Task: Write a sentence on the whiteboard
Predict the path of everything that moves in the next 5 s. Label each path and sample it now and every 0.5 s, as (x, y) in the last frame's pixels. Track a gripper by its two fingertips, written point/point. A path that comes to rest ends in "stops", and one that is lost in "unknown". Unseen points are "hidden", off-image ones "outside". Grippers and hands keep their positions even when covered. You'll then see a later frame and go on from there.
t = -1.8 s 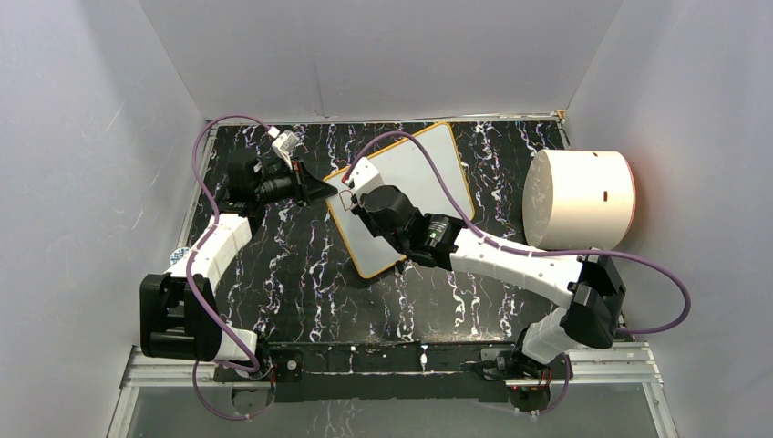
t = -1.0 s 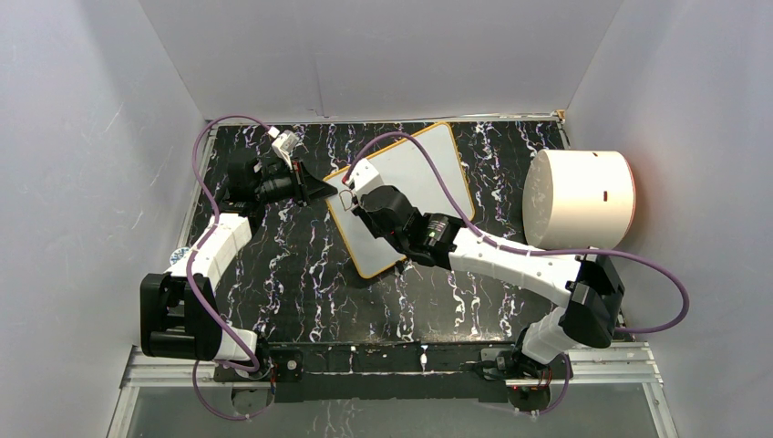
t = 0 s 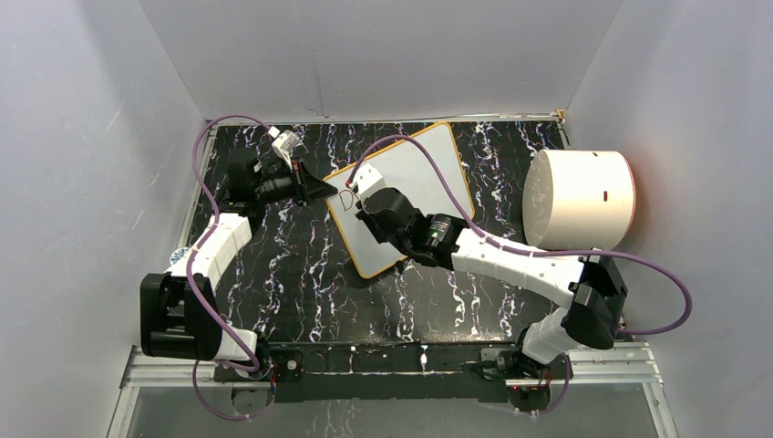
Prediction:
red marker pen: (362, 206) (362, 203) (361, 201) (364, 198) (367, 196) (370, 196) stops
robot's right gripper: (372, 216)/(375, 214) (371, 211)/(373, 209) (370, 208)/(373, 206) (372, 204)/(375, 202) (375, 202)/(378, 200) (382, 203)/(384, 201) stops

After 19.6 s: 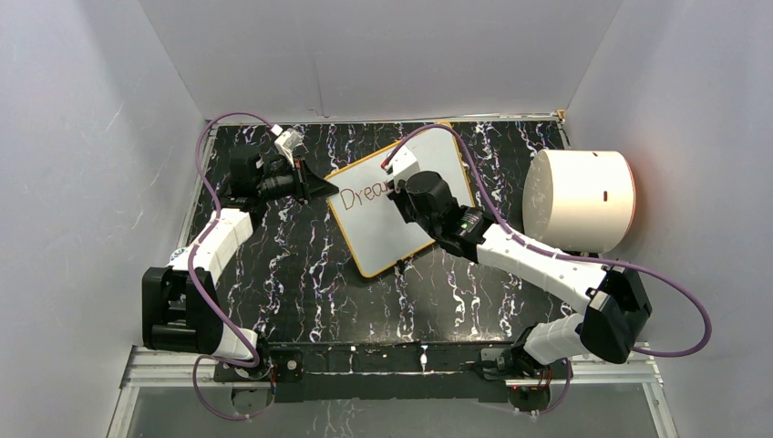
red marker pen: (393, 186) (395, 187) (396, 189) (397, 190) (397, 188) (396, 185) (398, 183) (400, 182) (403, 184) (407, 184) (411, 179)
robot's right gripper: (399, 193)/(402, 192) (401, 193)/(404, 192) (404, 200)/(407, 198) (404, 200)/(407, 199) (403, 195)/(406, 193) (403, 193)/(406, 191) (405, 190)/(407, 188) (407, 189)/(410, 187) (410, 195)/(413, 193) (413, 198)/(416, 196) (417, 187)/(420, 186)

